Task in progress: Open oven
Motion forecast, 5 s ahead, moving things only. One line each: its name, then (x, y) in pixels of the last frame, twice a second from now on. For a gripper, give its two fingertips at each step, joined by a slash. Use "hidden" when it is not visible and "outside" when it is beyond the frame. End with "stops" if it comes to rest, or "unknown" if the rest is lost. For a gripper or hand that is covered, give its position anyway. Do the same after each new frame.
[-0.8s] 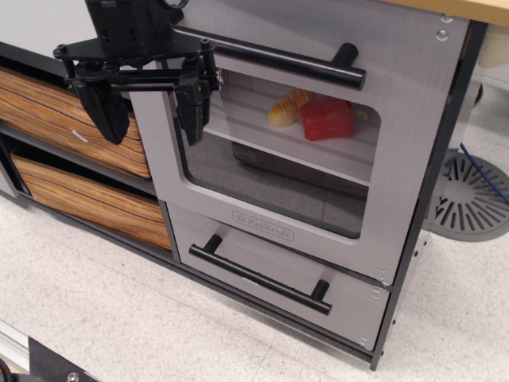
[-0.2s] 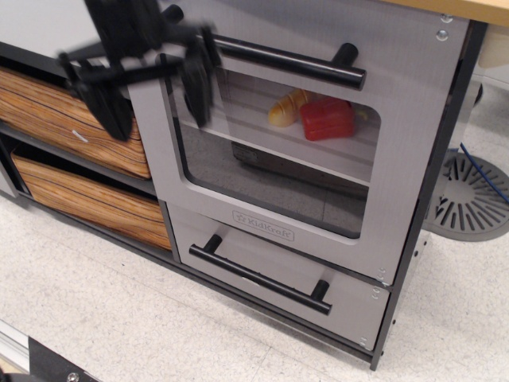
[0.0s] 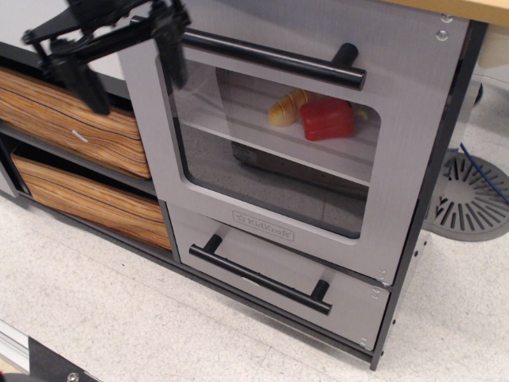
gray oven door with window and black handle: (280, 127) (280, 127) (278, 128) (271, 132) (261, 136) (256, 139) (253, 143) (251, 145) (252, 140) (252, 139) (246, 159)
black robot gripper: (104, 114)/(180, 88) (132, 83)/(196, 48) (154, 76)/(210, 35) (162, 101)/(217, 61) (135, 107)/(202, 70) (87, 118)/(158, 90) (39, 148)/(102, 136) (0, 172)/(57, 173) outside outside (32, 116)/(58, 107)

